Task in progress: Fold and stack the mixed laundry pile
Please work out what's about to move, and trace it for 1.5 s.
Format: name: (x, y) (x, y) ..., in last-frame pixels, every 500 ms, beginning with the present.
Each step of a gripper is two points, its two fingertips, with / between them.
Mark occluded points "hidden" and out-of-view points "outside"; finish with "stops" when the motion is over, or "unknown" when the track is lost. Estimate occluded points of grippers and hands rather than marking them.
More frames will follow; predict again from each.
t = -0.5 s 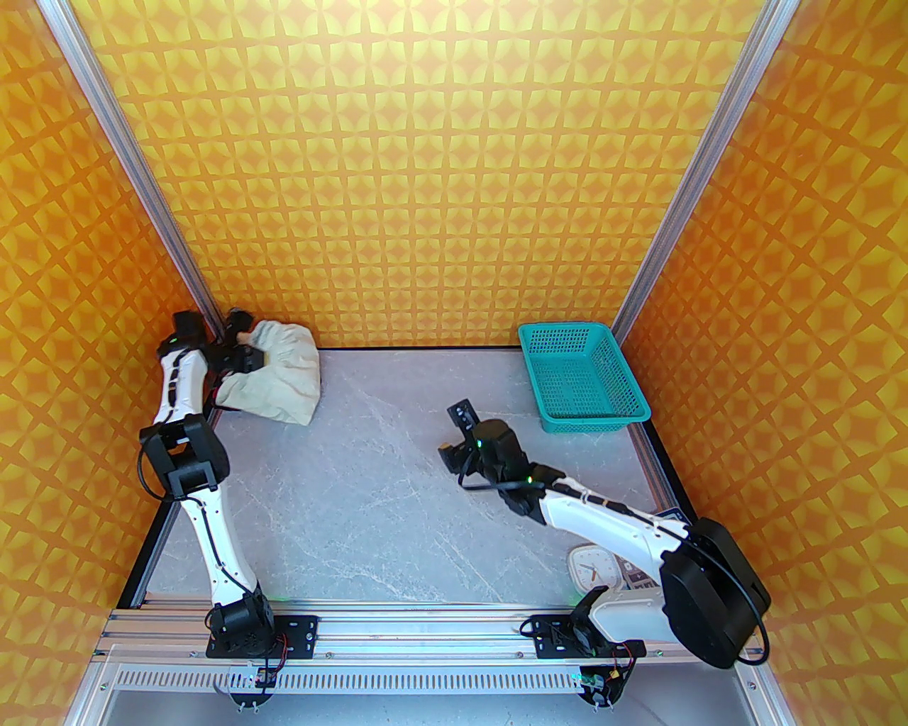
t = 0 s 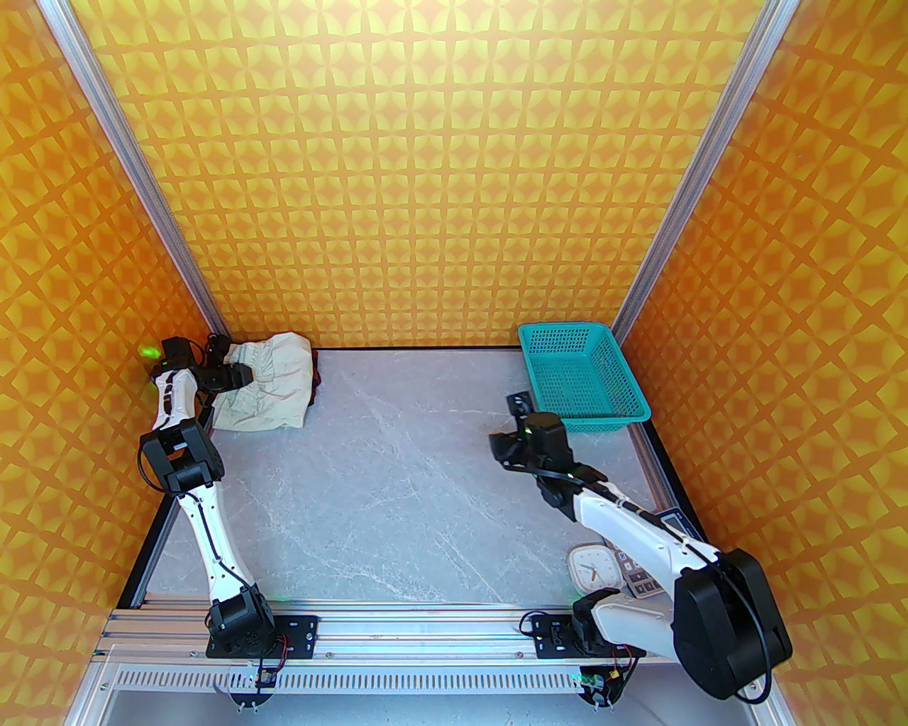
left gripper: (253, 377)/(236, 352) (241, 353)/(221, 329) (277, 336)/(236, 316) (311, 458)/(255, 449)
right gripper: (494, 437)/(545, 423) (529, 432)/(585, 434) stops

